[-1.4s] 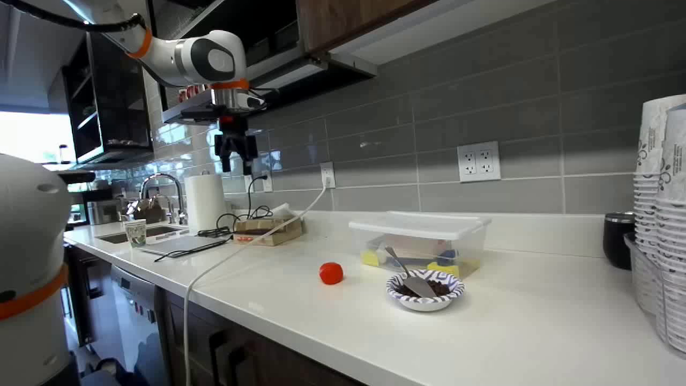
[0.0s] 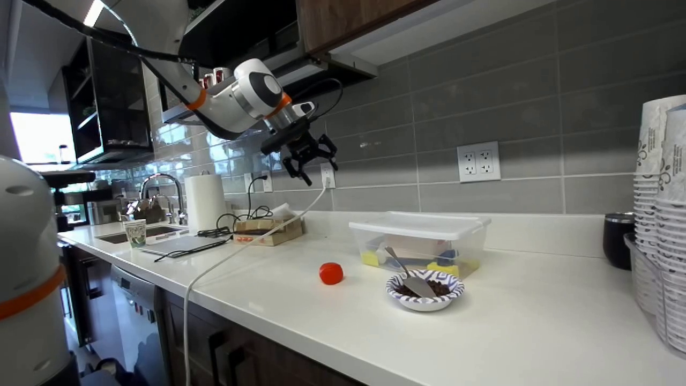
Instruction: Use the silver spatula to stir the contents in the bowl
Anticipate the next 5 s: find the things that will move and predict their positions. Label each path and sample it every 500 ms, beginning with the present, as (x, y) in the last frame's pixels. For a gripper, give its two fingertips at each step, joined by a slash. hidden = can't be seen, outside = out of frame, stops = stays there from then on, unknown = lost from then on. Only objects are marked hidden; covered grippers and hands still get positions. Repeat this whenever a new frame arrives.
gripper: (336, 169)/(311, 183) (365, 148)/(342, 172) (364, 149)/(340, 177) (354, 186)/(328, 215) (353, 213)/(328, 240) (362, 225)/(340, 250) (379, 233)/(359, 257) (395, 238)/(376, 261) (403, 242)/(387, 262) (405, 248)/(399, 255) (404, 248)/(403, 249)

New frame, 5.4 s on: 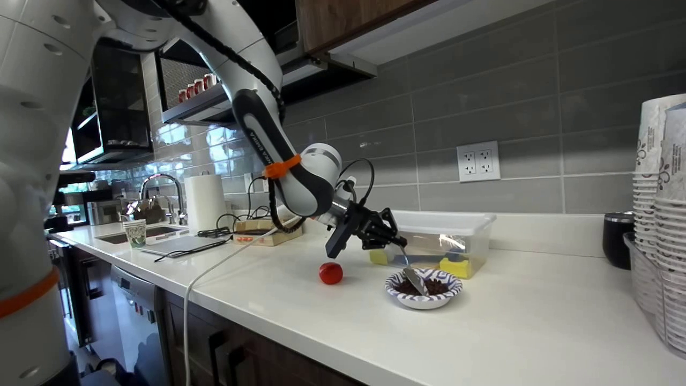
silver spatula: (412, 271) (413, 259) (415, 246) (408, 242) (400, 246) (396, 250) (403, 251) (407, 258) (426, 257) (441, 260) (433, 263)
gripper: (405, 242)/(404, 243) (406, 226)/(405, 227) (412, 207)/(412, 208) (410, 205)/(409, 205) (407, 205)/(406, 206) (403, 206)/(402, 207) (406, 207)/(405, 207) (410, 215)/(409, 216) (427, 211)/(426, 212) (440, 213)/(439, 214) (435, 220)/(434, 220)

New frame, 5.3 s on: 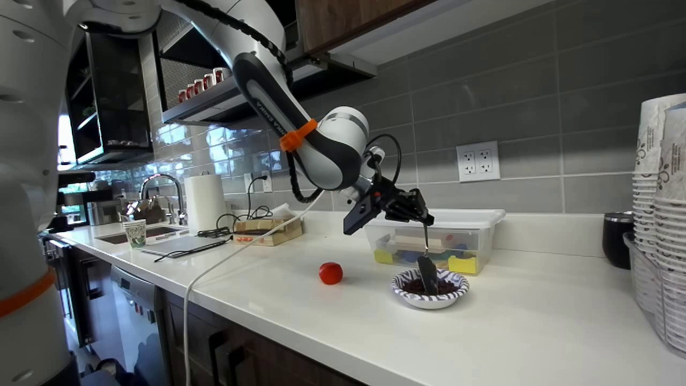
silver spatula: (428, 265) (414, 259) (413, 254) (416, 249) (418, 243) (425, 244) (433, 246) (418, 248) (400, 249) (384, 246) (382, 246)
purple and white patterned bowl of dark beans: (430, 288) (422, 283) (420, 282) (419, 282) (418, 282) (418, 282) (418, 282) (418, 282) (418, 282) (415, 282) (411, 282)
gripper: (432, 221)/(431, 221) (422, 217)/(421, 217) (413, 211)/(412, 211) (409, 202)/(408, 202) (419, 196)/(418, 197) (428, 195)/(428, 196) (435, 196)/(434, 197) (422, 197)/(421, 198) (406, 201)/(405, 201) (389, 199)/(388, 200) (386, 200)/(385, 200)

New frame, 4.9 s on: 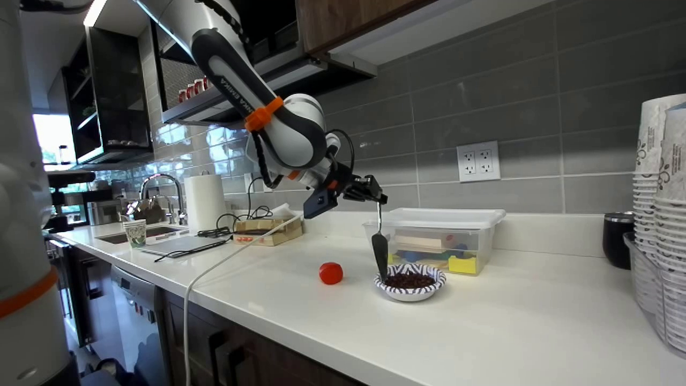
silver spatula: (381, 246) (395, 251) (409, 250) (420, 251) (425, 255) (429, 260) (417, 258) (405, 253) stops
gripper: (385, 200)/(384, 200) (397, 203)/(397, 203) (413, 207)/(412, 208) (430, 205)/(429, 205) (444, 206)/(443, 207) (439, 214)/(438, 214) (425, 214)/(424, 214) (416, 211)/(415, 212) (413, 205)/(412, 205) (419, 200)/(419, 200) (427, 201)/(426, 201)

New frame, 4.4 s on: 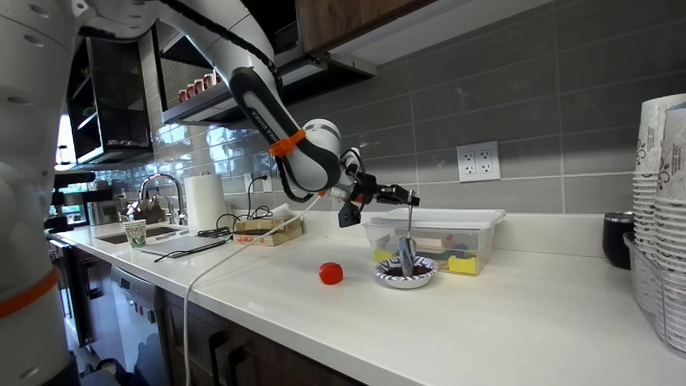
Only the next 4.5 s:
silver spatula: (407, 246) (409, 250) (411, 254) (407, 260) (406, 264) (406, 267) (405, 270) (405, 269) (403, 273) (402, 276)
purple and white patterned bowl of dark beans: (406, 272) (405, 275) (404, 278) (402, 285) stops
gripper: (418, 201)/(417, 201) (426, 200)/(426, 201) (424, 208)/(424, 208) (419, 218)/(418, 219) (420, 224)/(419, 225) (422, 235)/(415, 244) (422, 232)/(412, 245) (420, 229)/(410, 242) (416, 223)/(405, 236) (412, 215)/(401, 230)

